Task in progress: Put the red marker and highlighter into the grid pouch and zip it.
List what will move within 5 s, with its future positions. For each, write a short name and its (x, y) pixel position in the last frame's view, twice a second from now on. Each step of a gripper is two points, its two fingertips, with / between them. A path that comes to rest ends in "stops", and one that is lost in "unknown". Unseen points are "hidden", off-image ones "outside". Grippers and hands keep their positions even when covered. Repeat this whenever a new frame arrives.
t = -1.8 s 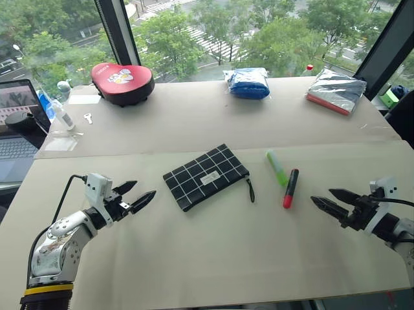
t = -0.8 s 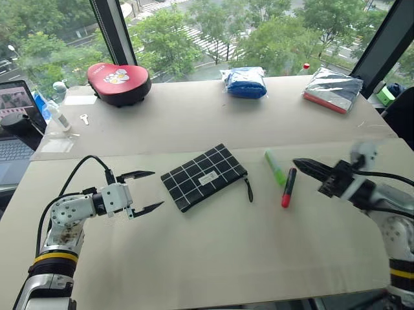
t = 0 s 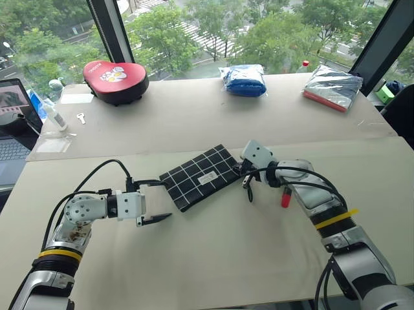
black grid pouch: (204, 177) (204, 177) (203, 177) (202, 173) (201, 168) (205, 164) (209, 164) (210, 163) (211, 163) (214, 160) (215, 157)
left gripper: (168, 183)/(172, 214) (183, 179)/(184, 208) (193, 185)/(197, 206) (197, 184)/(200, 196) (199, 181)/(200, 185) (205, 175)/(203, 178) (207, 173)/(206, 176) (208, 172)/(207, 175) (209, 169)/(208, 173) (210, 167)/(209, 170) (210, 164)/(208, 167)
right gripper: (234, 166)/(232, 169) (234, 166)/(232, 169) (235, 169)/(232, 171) (248, 159)/(243, 163) (265, 146)/(256, 152) (266, 157)/(254, 164) (257, 157)/(245, 165) (247, 160)/(240, 164) (234, 170)/(231, 172) (217, 175)/(215, 177) (207, 170)/(199, 180)

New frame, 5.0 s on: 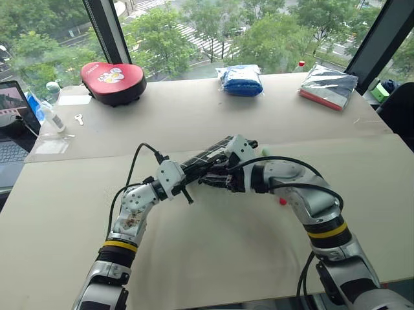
black grid pouch: (215, 157) (221, 158) (222, 158) (222, 158) (220, 158) (219, 159) (219, 160) (217, 161) (214, 162) (216, 163) (217, 165)
red and black marker: (289, 188) (289, 188) (289, 188) (289, 187) (294, 187) (307, 189) (311, 175) (283, 156) (262, 156) (255, 159) hidden
right gripper: (207, 170)/(199, 180) (254, 170)/(243, 192) (278, 177)/(262, 193) (296, 181)/(279, 193) (292, 180)/(279, 191) (303, 181)/(298, 190) (309, 172)/(307, 178) (285, 156)/(282, 161) (264, 151)/(263, 160) (261, 153)/(260, 161) (231, 159)/(230, 167)

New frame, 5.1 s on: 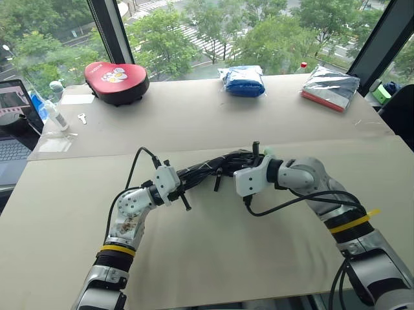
green highlighter: (276, 167) (276, 167) (276, 167) (276, 167) (278, 164) (274, 161) (270, 157) (253, 161) (265, 158) (256, 159) (242, 160)
right gripper: (224, 160)/(223, 168) (244, 140)/(240, 161) (285, 129)/(271, 146) (281, 163)/(268, 170) (279, 161)/(274, 167) (277, 156)/(273, 164) (275, 152)/(273, 161) (257, 155)/(256, 165) (268, 153)/(268, 162) (257, 153)/(256, 162) (242, 151)/(236, 167)

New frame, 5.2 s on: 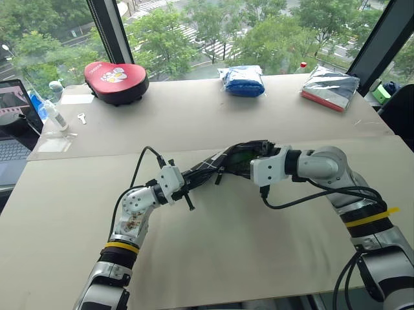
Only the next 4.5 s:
black grid pouch: (225, 163) (225, 165) (227, 166) (226, 165) (227, 165) (229, 167) (230, 167) (237, 174) (241, 182) (239, 185)
left gripper: (215, 170)/(214, 173) (217, 170)/(215, 174) (217, 171)/(216, 174) (217, 171)/(216, 174) (218, 172)/(217, 175) (219, 172)/(217, 176) (220, 174)/(219, 177) (226, 180)/(225, 184) (221, 181)/(223, 192) (175, 167)/(186, 176)
right gripper: (237, 149)/(228, 170) (265, 140)/(256, 170) (241, 185)/(226, 203) (224, 172)/(212, 185) (224, 181)/(221, 184) (282, 169)/(279, 171) (281, 168)/(273, 175) (315, 184)/(304, 196) (314, 188)/(302, 200) (323, 187)/(310, 198)

